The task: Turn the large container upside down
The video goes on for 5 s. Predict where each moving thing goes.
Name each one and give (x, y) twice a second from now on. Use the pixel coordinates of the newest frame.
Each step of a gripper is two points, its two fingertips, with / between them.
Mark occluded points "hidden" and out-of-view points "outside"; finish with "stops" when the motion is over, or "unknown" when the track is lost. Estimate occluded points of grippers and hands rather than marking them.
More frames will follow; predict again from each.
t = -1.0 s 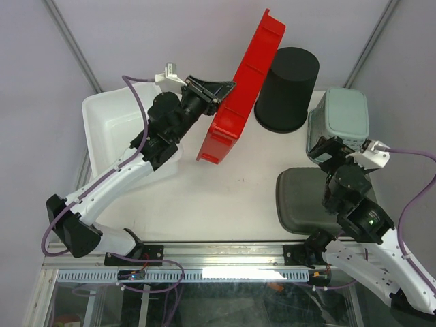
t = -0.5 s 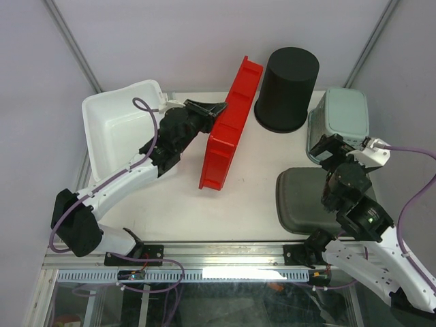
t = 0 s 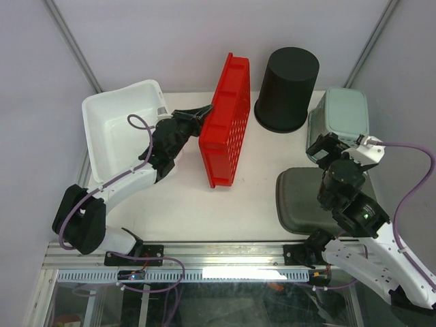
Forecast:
red plastic crate: (227, 121) (221, 125) (221, 125) (235, 129) (238, 137) stops
large white tub: (129, 134) (129, 134) (129, 134) (129, 134) (125, 133) (125, 133) (138, 124) (159, 108) (152, 127) (153, 134) (152, 131)
robot's left gripper: (213, 108)/(212, 106) (202, 117)/(202, 115) (201, 119)/(201, 117) (198, 144)/(199, 143) (186, 152)/(202, 143) (157, 125)/(180, 117) (165, 135)/(169, 134) (159, 104)/(164, 102) (135, 114)/(136, 110) (131, 127)/(129, 123) (118, 133)/(118, 129)
robot's right gripper: (322, 135)/(348, 151) (318, 135)/(344, 151) (311, 135)/(338, 149) (306, 135)/(333, 148) (305, 135)/(332, 148) (299, 136)/(326, 147) (299, 136)/(326, 147) (297, 137)/(324, 148) (296, 138)/(322, 149) (288, 140)/(314, 149) (285, 141)/(311, 148)

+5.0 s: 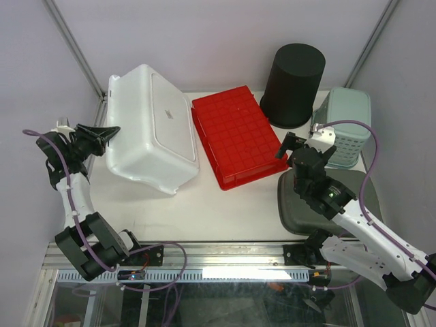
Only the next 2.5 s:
large white tub: (152, 130) (159, 144) (161, 152) (161, 152) (148, 133) (146, 132)
robot's left gripper: (119, 133)/(119, 129) (109, 165)/(116, 144) (108, 131)/(127, 114) (111, 123)/(134, 107) (104, 126)/(128, 109) (139, 124)/(164, 115)
robot's right gripper: (285, 141)/(311, 148) (279, 142)/(305, 149) (243, 153)/(267, 151) (184, 196)/(203, 185) (153, 169)/(173, 159) (232, 136)/(258, 136)

